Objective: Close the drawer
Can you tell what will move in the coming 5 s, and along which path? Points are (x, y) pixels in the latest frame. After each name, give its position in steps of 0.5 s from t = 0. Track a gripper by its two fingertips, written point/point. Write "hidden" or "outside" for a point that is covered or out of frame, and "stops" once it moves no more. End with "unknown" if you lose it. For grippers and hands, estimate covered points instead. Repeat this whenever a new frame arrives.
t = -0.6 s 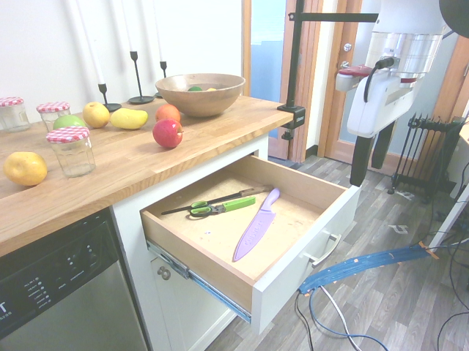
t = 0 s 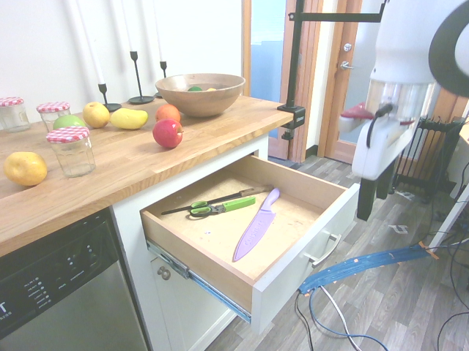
white wooden drawer: (253, 233) (253, 233) (253, 233) (253, 233) (251, 232) (243, 228) (234, 224) (225, 220) (214, 215) (206, 211) (203, 208)
black two-finger gripper: (363, 219)/(382, 198) (360, 246)/(376, 225) (357, 273)/(371, 252) (355, 287)/(366, 270) (351, 279)/(359, 270) (330, 265)/(336, 258) (309, 251)/(314, 247) (287, 237)/(290, 235) (262, 225)/(265, 224) (242, 218)/(245, 216) (233, 209)/(236, 208)

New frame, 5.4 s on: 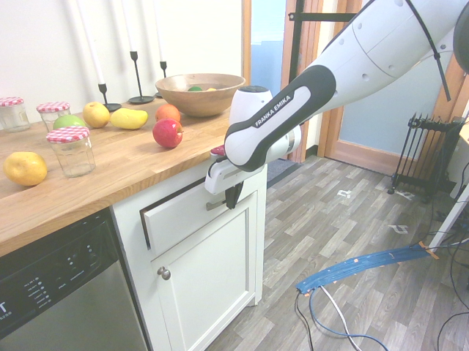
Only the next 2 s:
black two-finger gripper: (229, 208)/(232, 207) (226, 207)/(229, 205) (230, 207)/(233, 205) (256, 208)/(259, 207) (281, 203)/(284, 202)

